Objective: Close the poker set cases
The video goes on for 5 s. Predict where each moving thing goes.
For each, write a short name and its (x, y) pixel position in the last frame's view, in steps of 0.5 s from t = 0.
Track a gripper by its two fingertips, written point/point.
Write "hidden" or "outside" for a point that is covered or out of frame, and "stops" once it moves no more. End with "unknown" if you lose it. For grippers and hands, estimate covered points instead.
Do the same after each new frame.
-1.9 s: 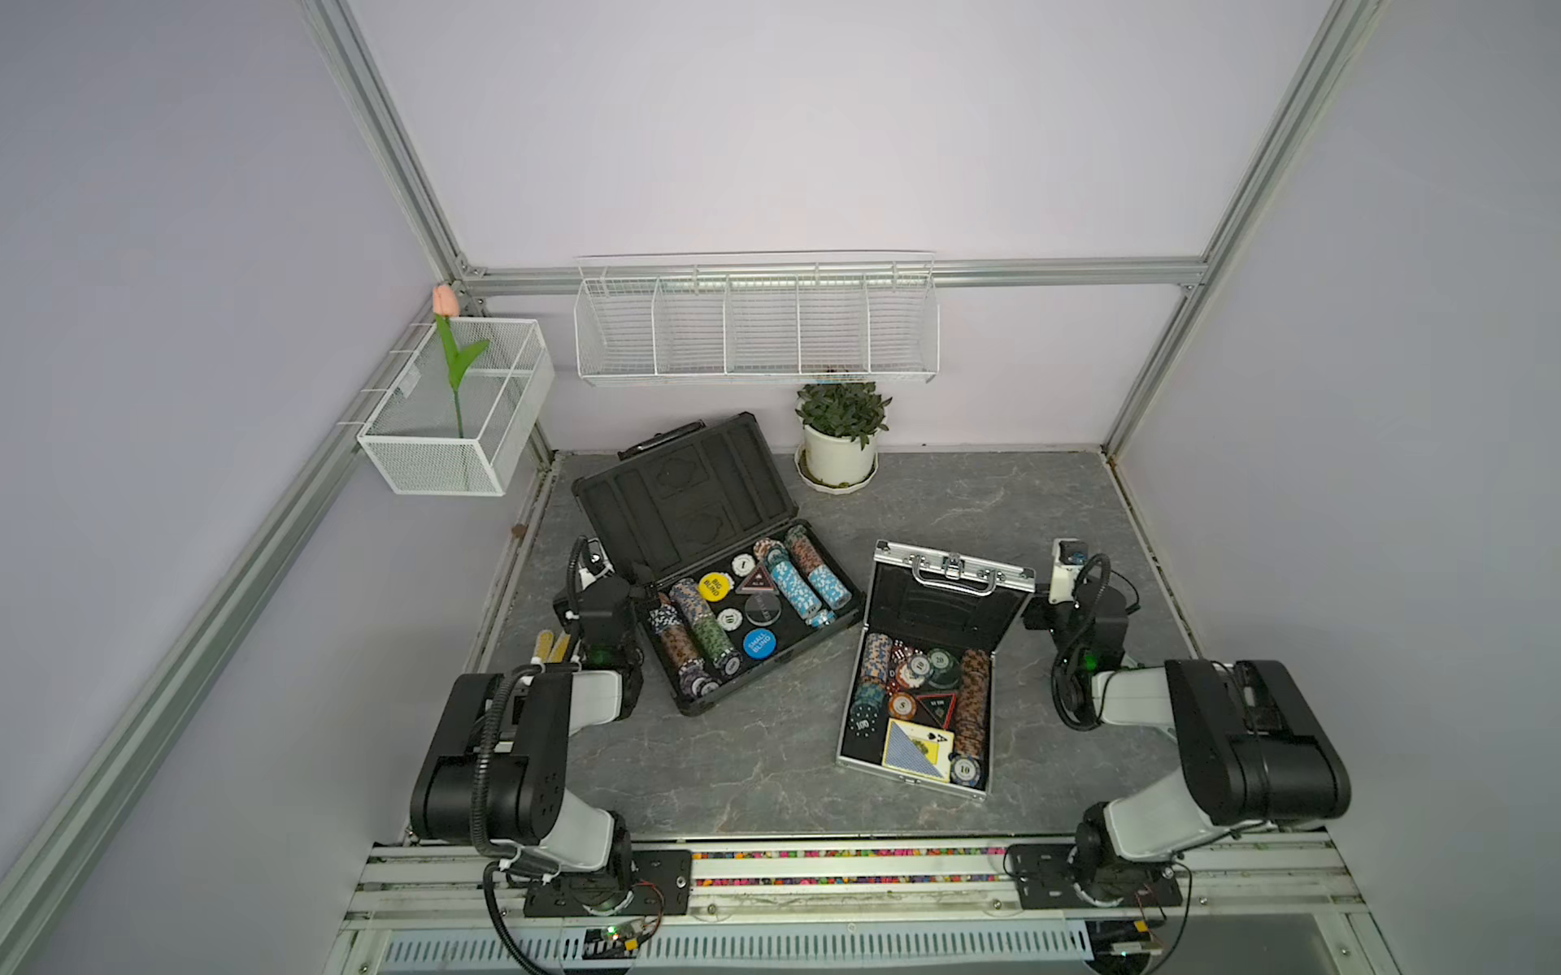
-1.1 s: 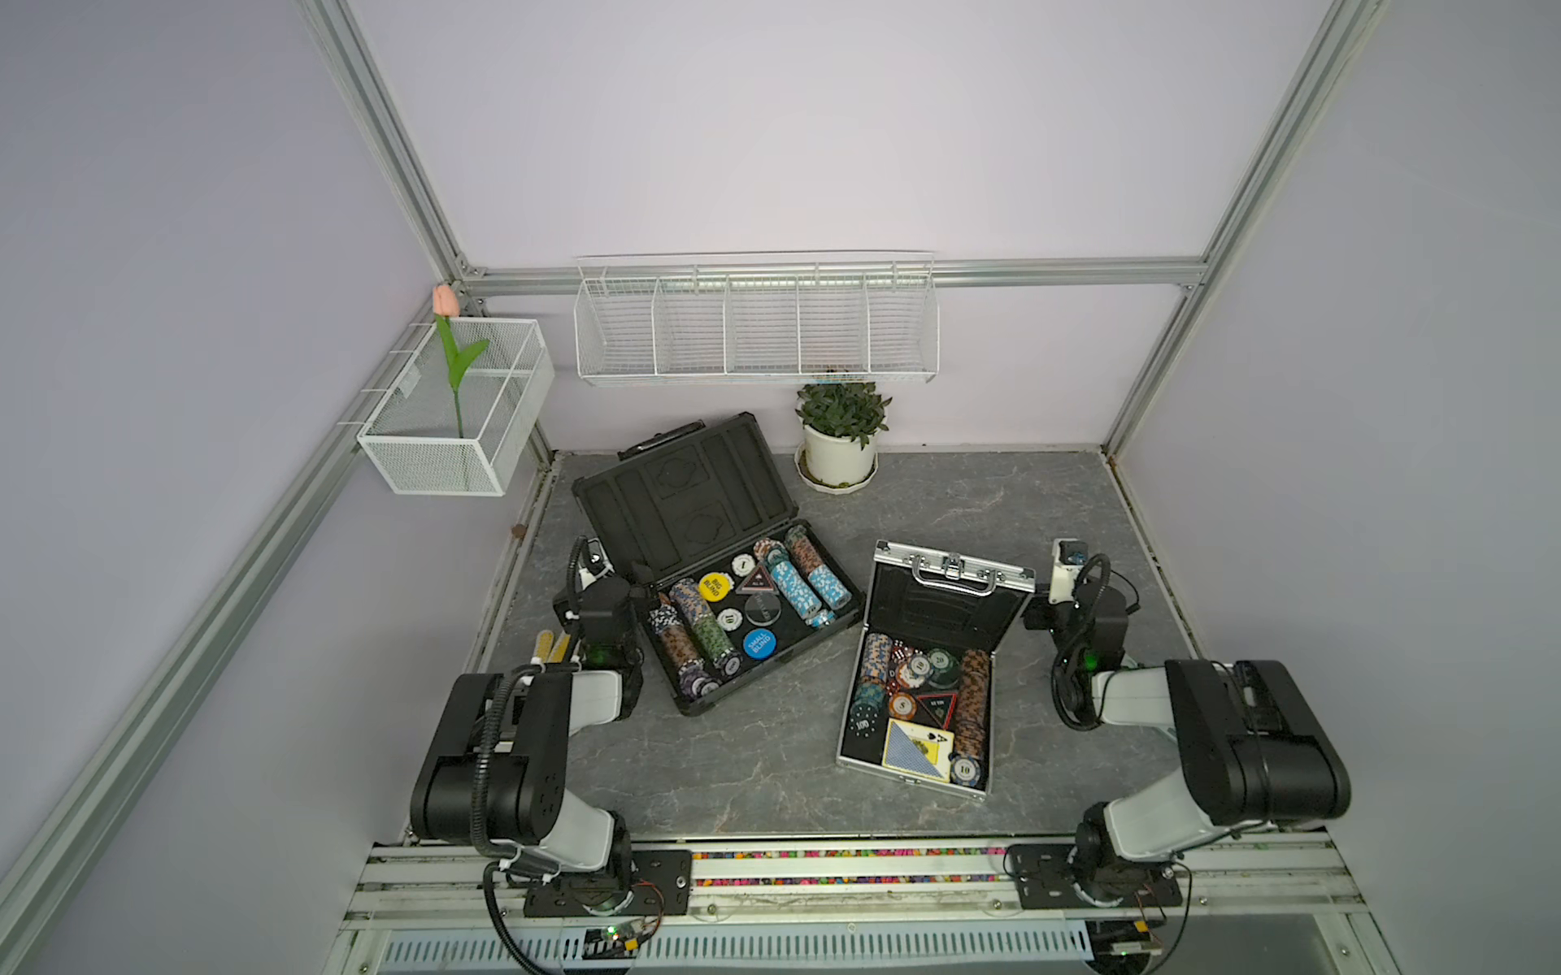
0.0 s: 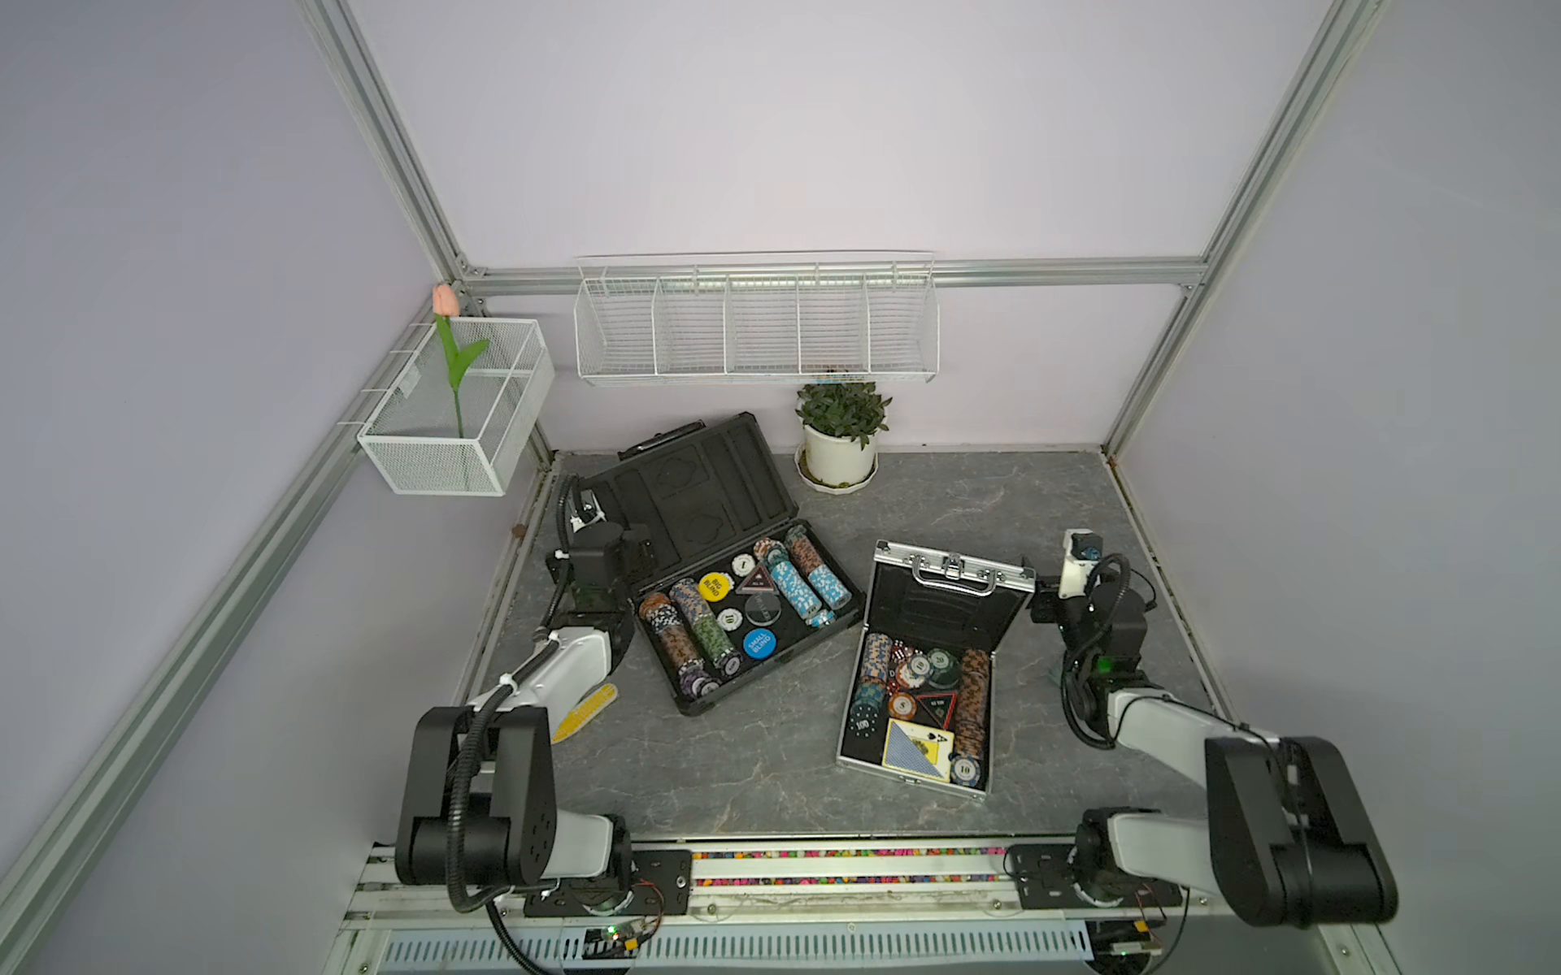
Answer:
silver poker case: (934, 665) (934, 665) (934, 665) (934, 665) (934, 665) (934, 664) (934, 661) (936, 655) (947, 635) (976, 590) (990, 558)
left gripper: (610, 536)/(646, 544) (670, 554)/(695, 574) (720, 571)/(738, 599) (758, 589)/(767, 617) (791, 607)/(793, 636) (817, 628)/(810, 655) (824, 659)/(811, 686) (835, 682)/(820, 708) (844, 676)/(829, 704) (868, 670)/(850, 699) (900, 673)/(876, 702)
right gripper: (1032, 614)/(1041, 587) (1043, 607)/(1053, 578) (1042, 632)/(1051, 597) (1022, 657)/(1027, 623) (1005, 665)/(1011, 633) (1010, 650)/(1017, 616) (1014, 642)/(1021, 608) (1015, 631)/(1022, 597) (1017, 599)/(1027, 565) (1031, 547)/(1039, 515) (1032, 502)/(1039, 470)

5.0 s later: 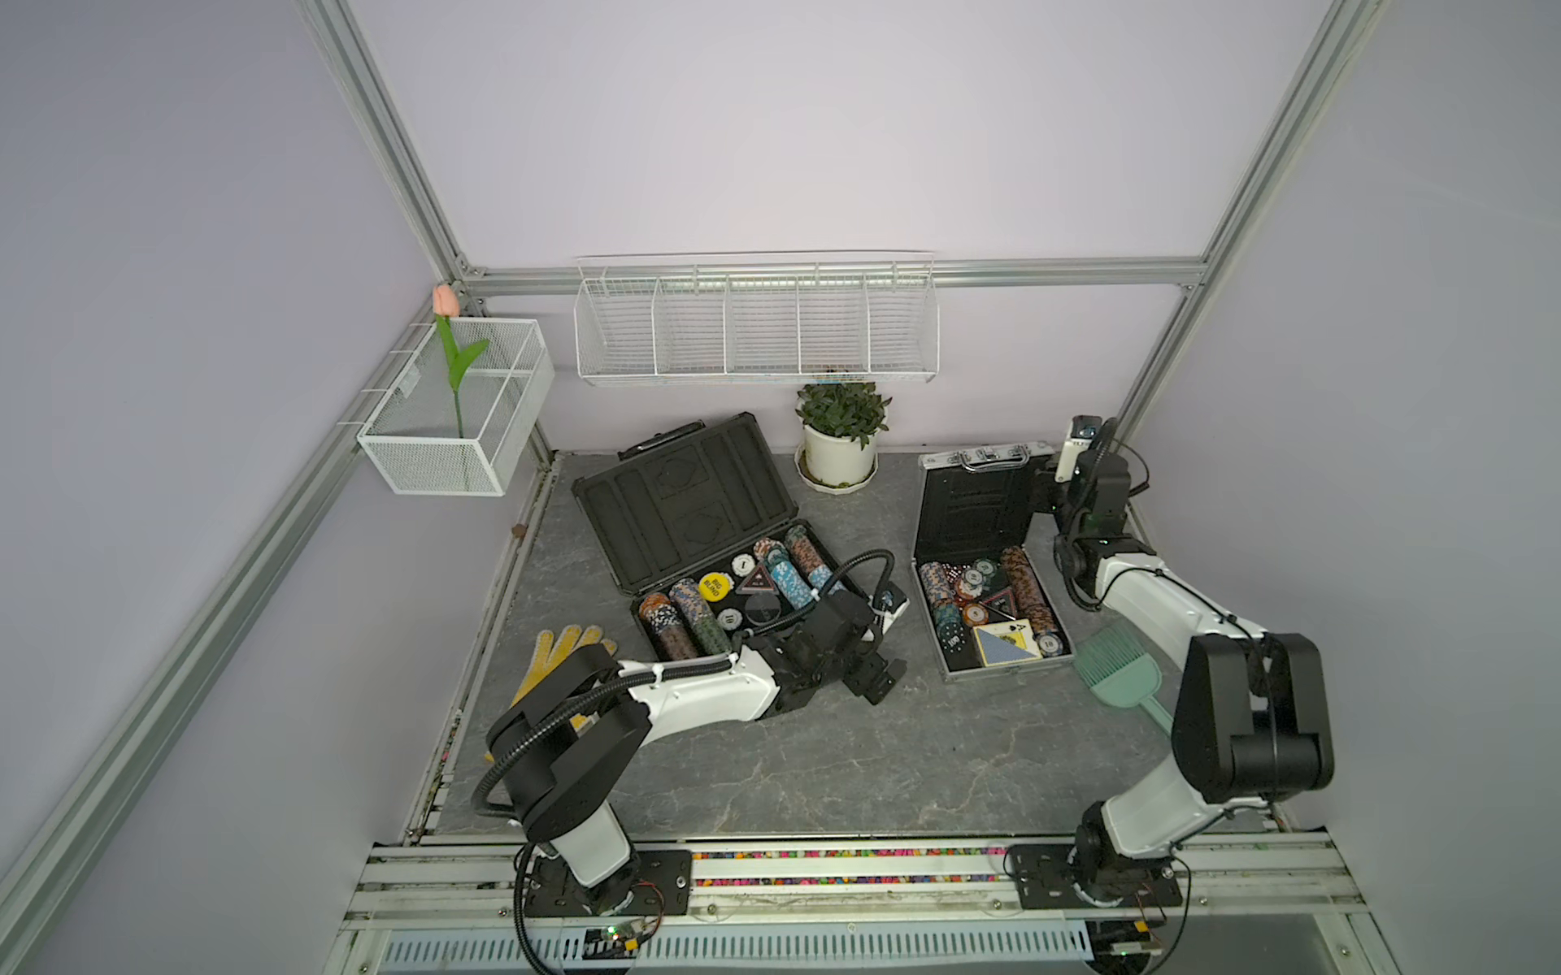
left gripper: (900, 673)/(876, 702) (946, 695)/(920, 719) (971, 697)/(941, 724) (960, 676)/(932, 701) (949, 650)/(922, 676) stops
right gripper: (1032, 502)/(1039, 470) (1029, 497)/(1037, 466) (1029, 500)/(1037, 468) (1031, 516)/(1040, 485) (1030, 544)/(1038, 513) (1035, 540)/(1042, 508) (1046, 513)/(1054, 481) (1043, 509)/(1050, 477) (1038, 517)/(1047, 486) (1035, 553)/(1045, 522) (1034, 591)/(1044, 559)

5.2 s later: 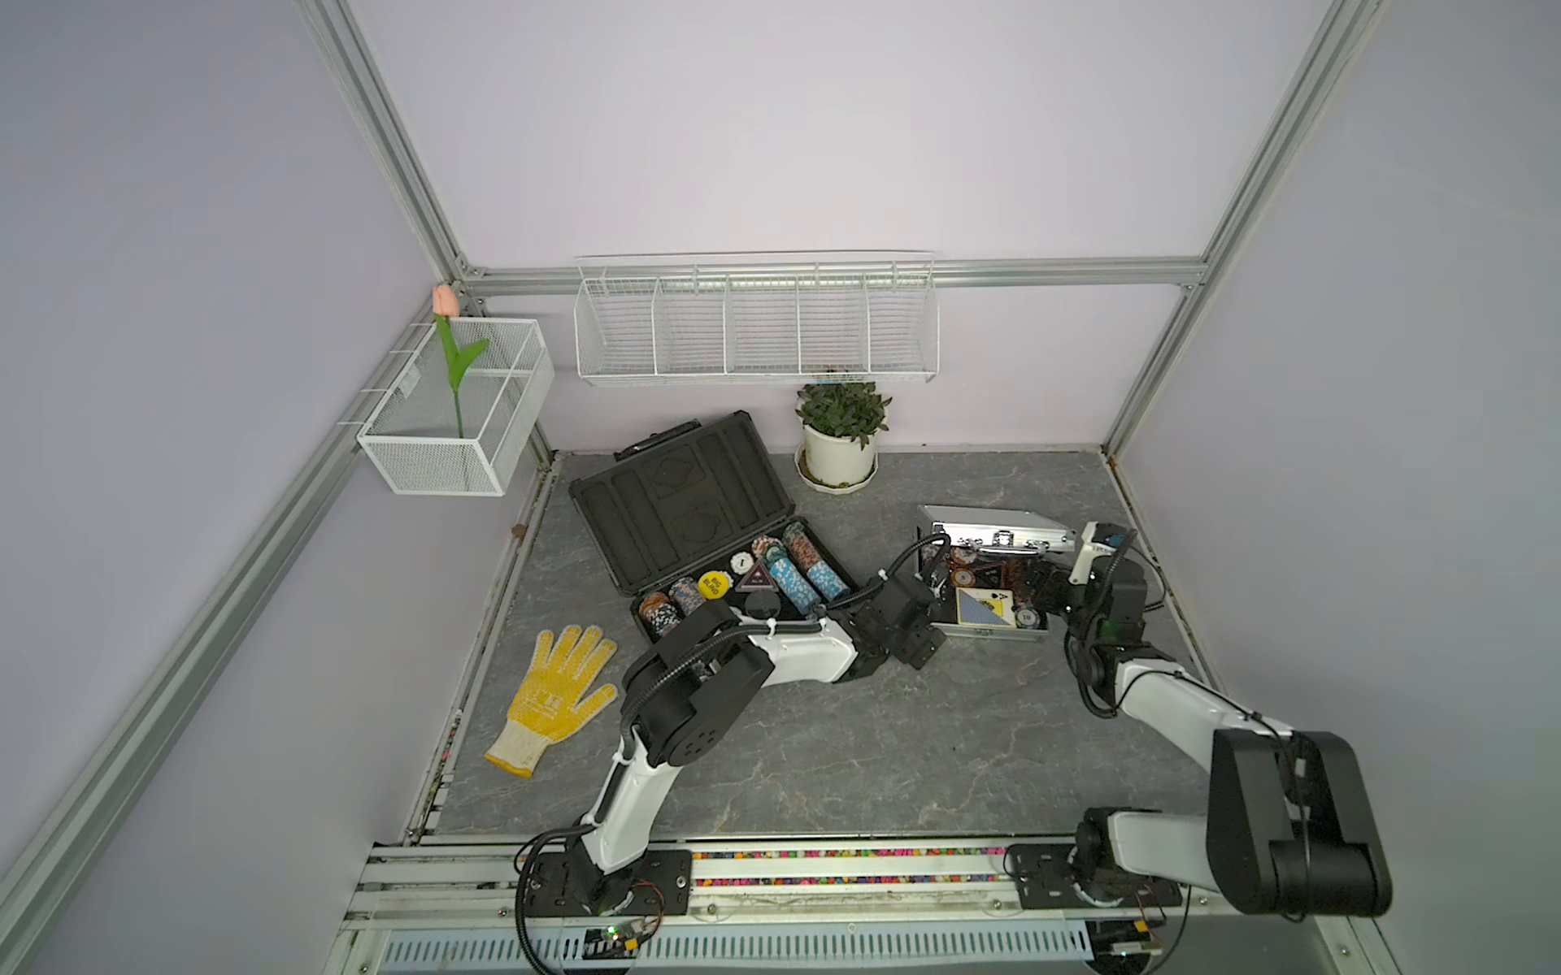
left gripper: (944, 639)/(917, 668) (934, 622)/(912, 651) (949, 590)/(937, 617) (942, 595)/(924, 624) (937, 603)/(918, 632) (932, 612)/(912, 641) (926, 622)/(904, 651) (947, 596)/(925, 626) (979, 559)/(958, 591) (971, 562)/(952, 595) (963, 565)/(946, 600)
right gripper: (1034, 604)/(1044, 573) (1017, 622)/(1032, 592) (1017, 626)/(1032, 597) (1019, 632)/(1034, 603) (1020, 638)/(1035, 609) (1011, 640)/(1025, 610) (996, 635)/(1010, 603) (998, 624)/(1009, 591) (1006, 612)/(1014, 578) (1002, 600)/(1012, 566) (998, 587)/(1010, 553)

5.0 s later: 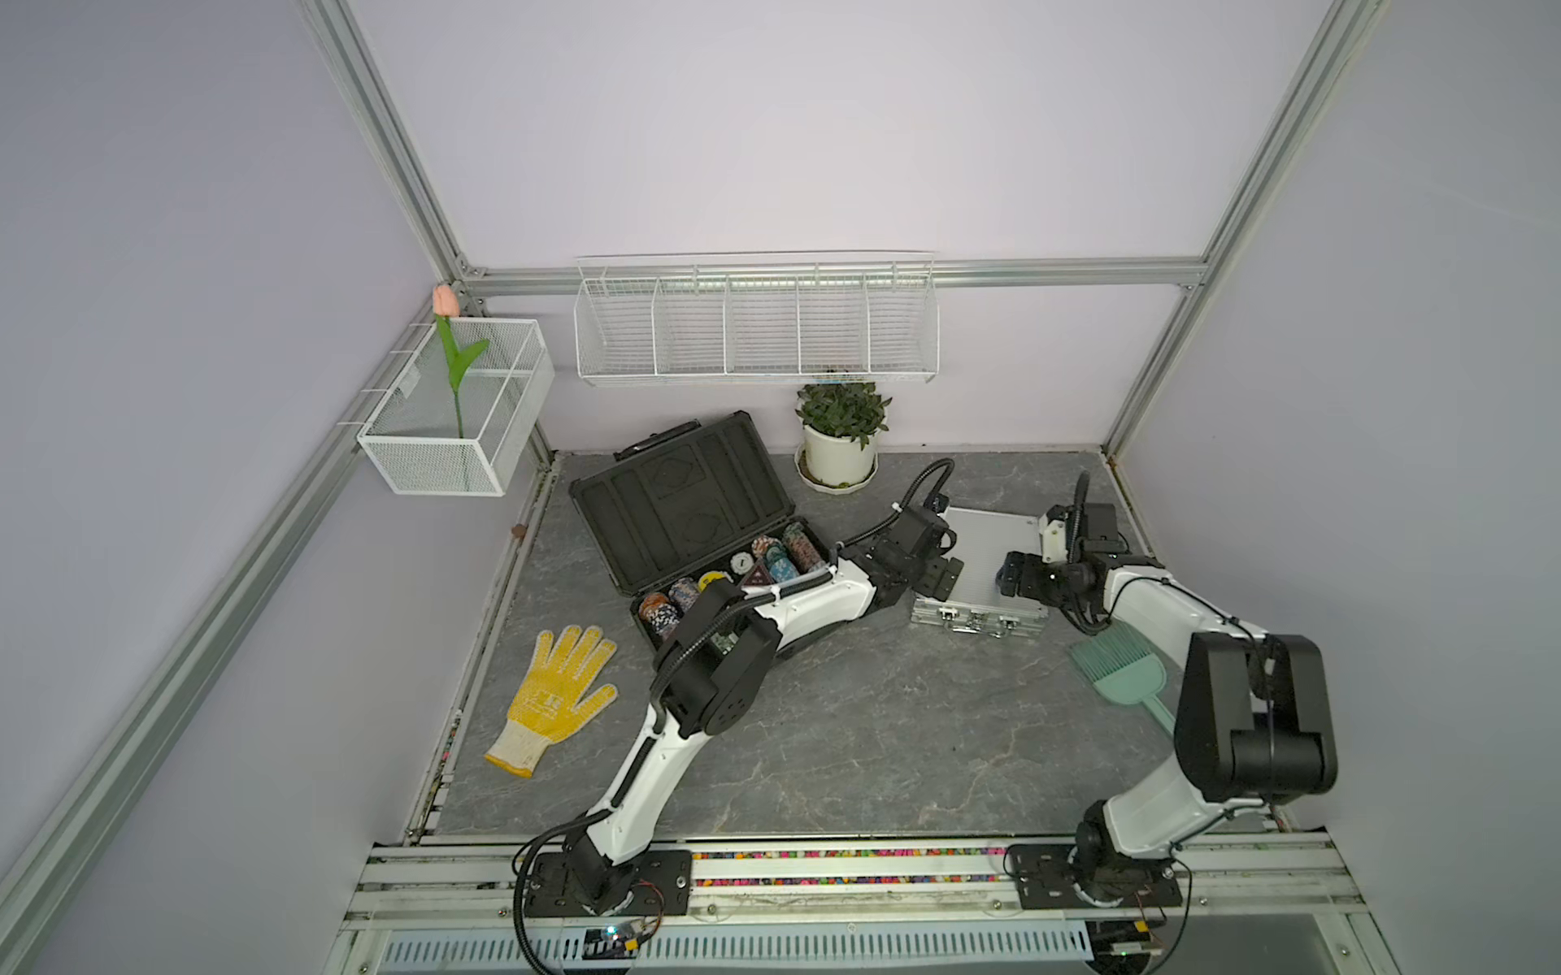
silver poker case: (978, 570) (959, 561) stops
left gripper: (963, 565)/(946, 600) (941, 551)/(927, 587) (939, 552)/(927, 589) stops
right gripper: (998, 587)/(1010, 553) (973, 563)/(983, 529) (969, 587)/(980, 560) (964, 612)/(976, 591) (956, 619)/(968, 600) (948, 622)/(960, 602) (945, 622)/(957, 602) (941, 626)/(953, 606) stops

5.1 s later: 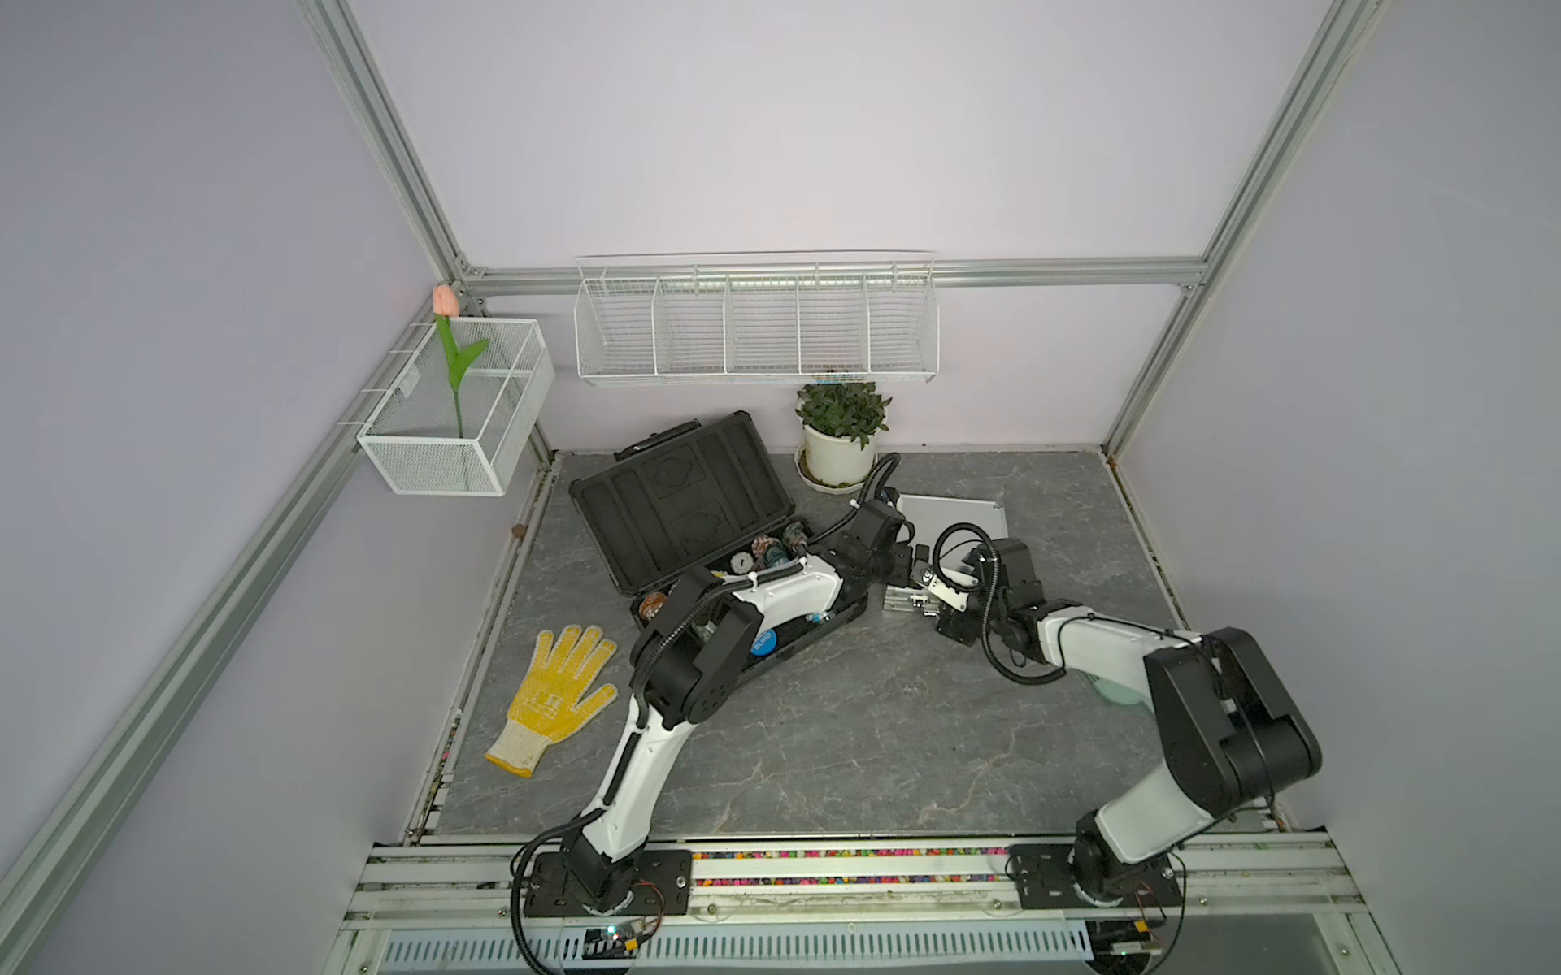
silver poker case: (949, 556) (949, 552) (949, 549) (949, 547) (949, 546) (949, 546) (949, 546) (949, 546) (950, 546) (979, 540) (1013, 533)
left gripper: (927, 548)/(917, 585) (926, 548)/(917, 586) (925, 548)/(917, 587) (924, 550)/(917, 587) (923, 552)/(916, 589) (921, 554)/(913, 592) (907, 555)/(897, 593) (875, 553)/(864, 586) (827, 570)/(811, 600) (788, 576)/(768, 604) (755, 580)/(733, 606)
right gripper: (934, 626)/(944, 604) (934, 618)/(944, 597) (934, 609)/(944, 589) (943, 603)/(951, 584) (945, 597)/(954, 578) (945, 586)/(956, 567) (939, 565)/(948, 542) (906, 561)/(895, 532) (888, 558)/(880, 529) (915, 548)/(908, 518) (937, 540)/(929, 508)

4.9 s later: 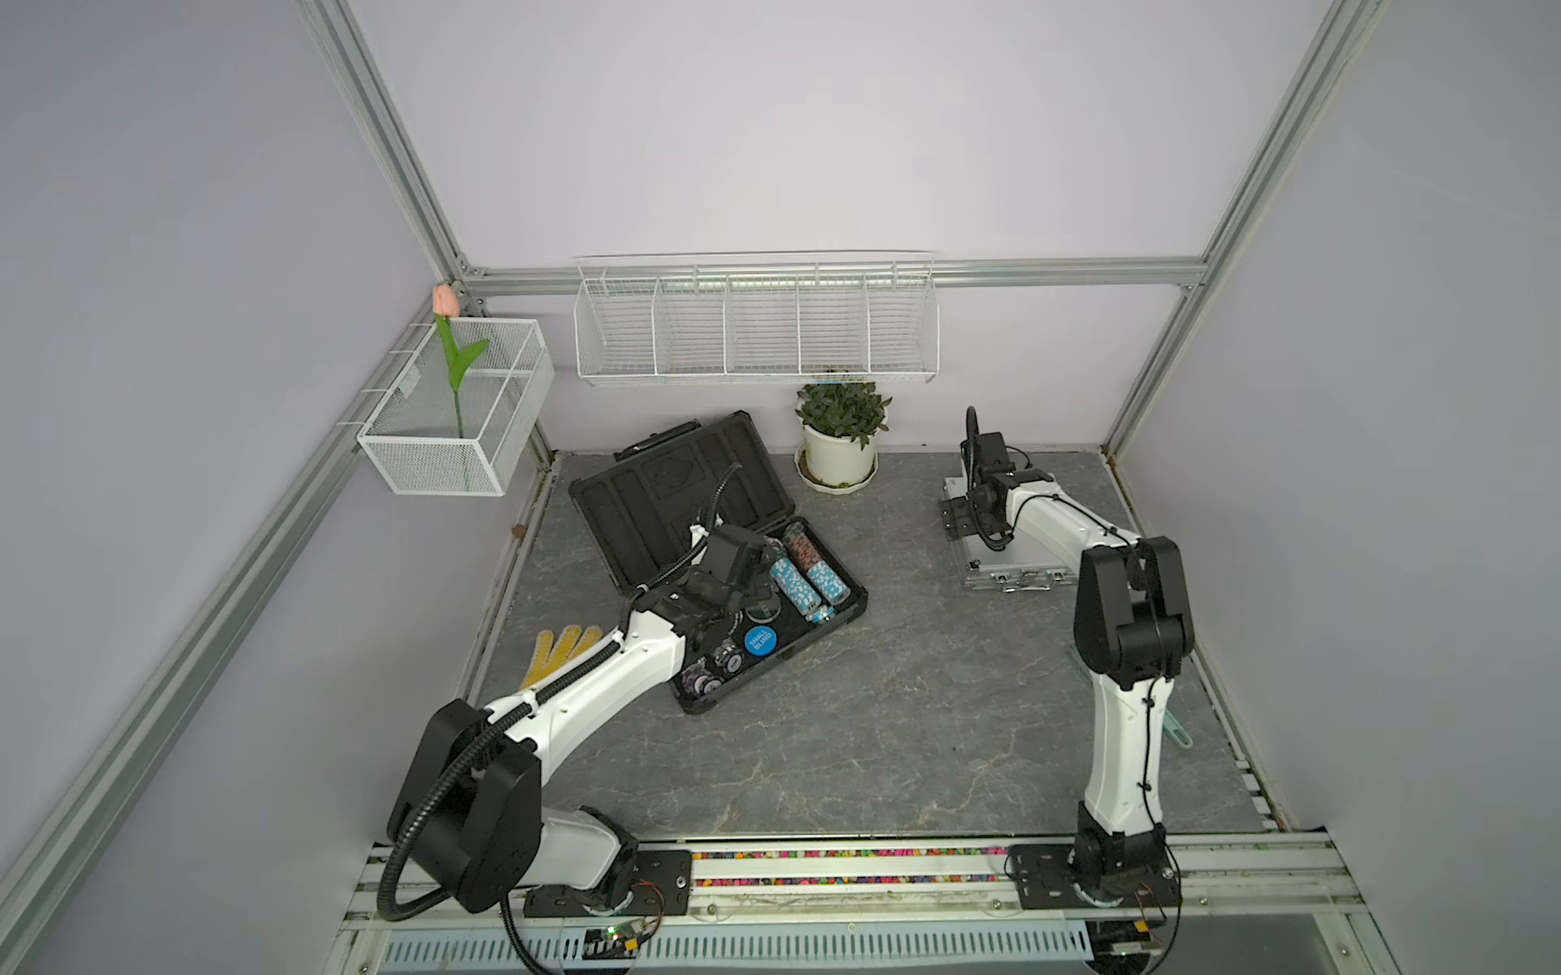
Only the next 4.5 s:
black poker case: (717, 558) (717, 558) (717, 558) (717, 558) (718, 559) (731, 564) (769, 580) (785, 589) stops
left gripper: (761, 578)/(739, 604) (732, 590)/(707, 614) (721, 595)/(695, 617) stops
right gripper: (949, 536)/(941, 505) (890, 553)/(881, 522) (845, 561)/(833, 532) (834, 565)/(819, 538) (833, 575)/(818, 548) (848, 588)/(834, 563) (883, 616)/(872, 589) (897, 639)/(887, 611) (902, 655)/(892, 626) (901, 630)/(891, 600)

